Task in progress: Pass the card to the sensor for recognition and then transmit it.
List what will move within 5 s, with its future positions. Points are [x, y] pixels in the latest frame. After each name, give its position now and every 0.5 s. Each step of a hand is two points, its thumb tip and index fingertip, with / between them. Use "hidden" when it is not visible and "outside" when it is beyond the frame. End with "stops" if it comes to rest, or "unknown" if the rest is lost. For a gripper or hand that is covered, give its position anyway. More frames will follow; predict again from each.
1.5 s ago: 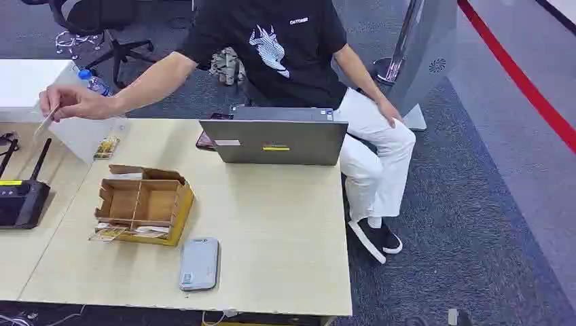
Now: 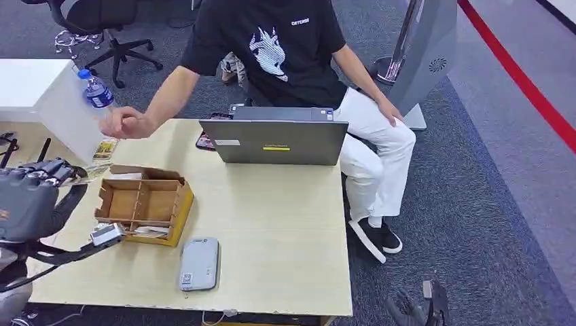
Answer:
yellow printed card: [94, 171] [156, 219] [177, 245] [181, 257] [180, 247] [160, 197] [127, 174] [123, 167] [147, 127] [152, 125] [152, 124]
left robot hand: [85, 184]/[86, 172] [146, 229]/[148, 216] [171, 250]/[174, 241] [175, 259]/[178, 250] [177, 250]/[181, 240] [151, 202]/[154, 192] [124, 177]/[125, 168] [118, 173]/[118, 164] [149, 219]/[149, 167] [159, 263]/[170, 215] [135, 273]/[135, 221]
right robot hand: [388, 299]/[400, 291] [391, 302]/[402, 293] [392, 301]/[402, 292] [388, 297]/[399, 289] [383, 296]/[394, 286] [379, 295]/[390, 285] [377, 294]/[389, 285] [377, 294]/[389, 285] [376, 295]/[388, 286] [381, 298]/[392, 288] [383, 299]/[394, 290]
human hand on the left: [117, 134]/[103, 131] [125, 152]/[120, 159] [117, 159]/[111, 162] [116, 159]/[110, 162] [115, 159]/[109, 162] [118, 149]/[111, 153] [112, 162]/[104, 171] [118, 164]/[108, 165] [141, 125]/[138, 131] [143, 124]/[142, 130] [144, 122]/[143, 130]
human hand on the right: [391, 118]/[395, 126] [389, 113]/[394, 122] [388, 112]/[393, 120] [388, 112]/[393, 120] [388, 112]/[393, 120] [386, 110]/[392, 118] [386, 110]/[392, 117] [384, 108]/[391, 116] outside outside outside

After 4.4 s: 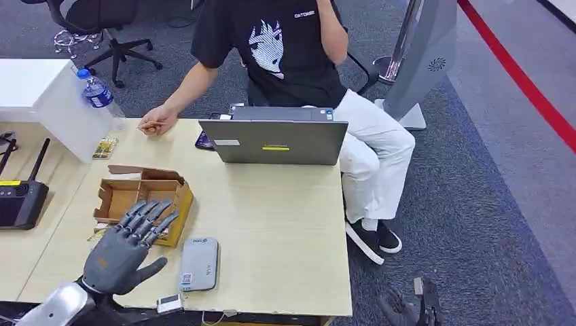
yellow printed card: [152, 125] [152, 124] [152, 123] [160, 130] [163, 132] [163, 132] [163, 131] [168, 134] [179, 142] stops
yellow printed card: [150, 231] [150, 231] [150, 231] [150, 231] [150, 231] [150, 231] [150, 231] [152, 233] [145, 191] [118, 137] [139, 143]
left robot hand: [165, 260]/[177, 213] [138, 276]/[140, 223] [122, 264]/[117, 213] [119, 256]/[120, 206] [123, 247]/[127, 199] [134, 244]/[139, 198] [145, 248]/[151, 202] [146, 240]/[149, 224] [139, 197]/[139, 188] [109, 145]/[109, 136] [106, 158]/[89, 122]
right robot hand: [380, 297]/[392, 287] [383, 300]/[394, 291] [382, 297]/[393, 288] [378, 294]/[389, 286] [373, 291]/[385, 281] stops
human hand on the left: [143, 124]/[141, 131] [144, 122]/[143, 130] [144, 122]/[144, 129] [155, 127]/[148, 130] [159, 129]/[150, 131] [159, 128]/[150, 131] [159, 128]/[150, 131] [162, 129]/[158, 135] [156, 122]/[161, 133] [123, 120]/[117, 127] [139, 136]/[132, 146]
human hand on the right: outside outside outside [272, 73]/[274, 87] [276, 70]/[275, 79] [319, 64]/[320, 71] [387, 57]/[393, 66] [371, 127]/[376, 137] [353, 135]/[358, 143] stops

